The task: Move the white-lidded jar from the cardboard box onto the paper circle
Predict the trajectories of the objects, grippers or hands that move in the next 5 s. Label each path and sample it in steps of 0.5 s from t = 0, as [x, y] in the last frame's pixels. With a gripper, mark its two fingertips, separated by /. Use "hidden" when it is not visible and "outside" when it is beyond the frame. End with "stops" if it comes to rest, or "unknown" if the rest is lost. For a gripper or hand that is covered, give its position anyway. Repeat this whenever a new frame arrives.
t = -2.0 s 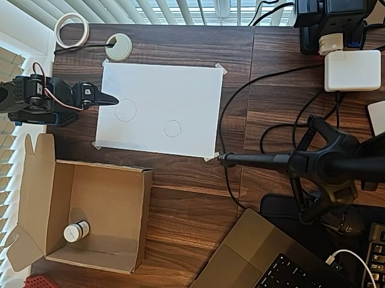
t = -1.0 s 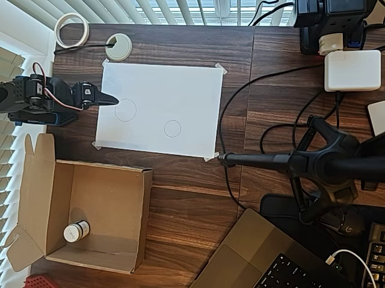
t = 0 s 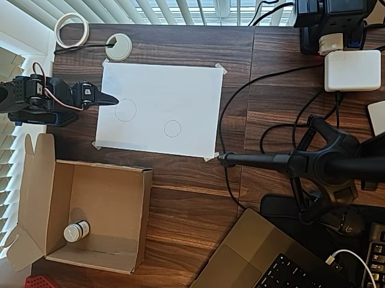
gripper: [119, 103]/[119, 103] [119, 102]/[119, 102] [126, 109]/[131, 103] [107, 107]/[108, 95] [92, 126]/[98, 113] [82, 214]/[101, 204] [62, 263]/[83, 253] [69, 259]/[91, 246] [68, 257]/[89, 243] [71, 249]/[92, 235] [67, 246]/[88, 232]

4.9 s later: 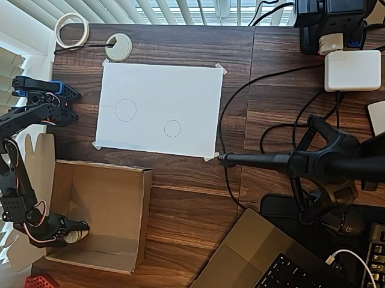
white-lidded jar: [76, 232] [75, 233] [81, 231] [82, 243] [110, 224] [149, 156] [164, 128] [167, 129] [169, 128] stops
gripper: [68, 245]/[88, 232] [69, 244]/[87, 233] [74, 241]/[87, 233] [81, 252]/[96, 243] [103, 256]/[120, 241] [159, 169]/[167, 152] [170, 136]/[173, 120] [175, 142]/[179, 126] [177, 139]/[181, 124] stops

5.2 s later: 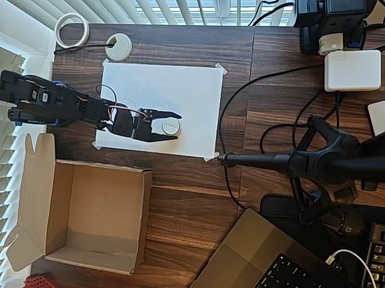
gripper: [179, 137]/[182, 122] [178, 137]/[181, 121] [177, 139]/[182, 121] [176, 138]/[182, 116] [158, 111]/[160, 86] [138, 102]/[138, 89] [126, 106]/[126, 106] [122, 105]/[122, 105] stops

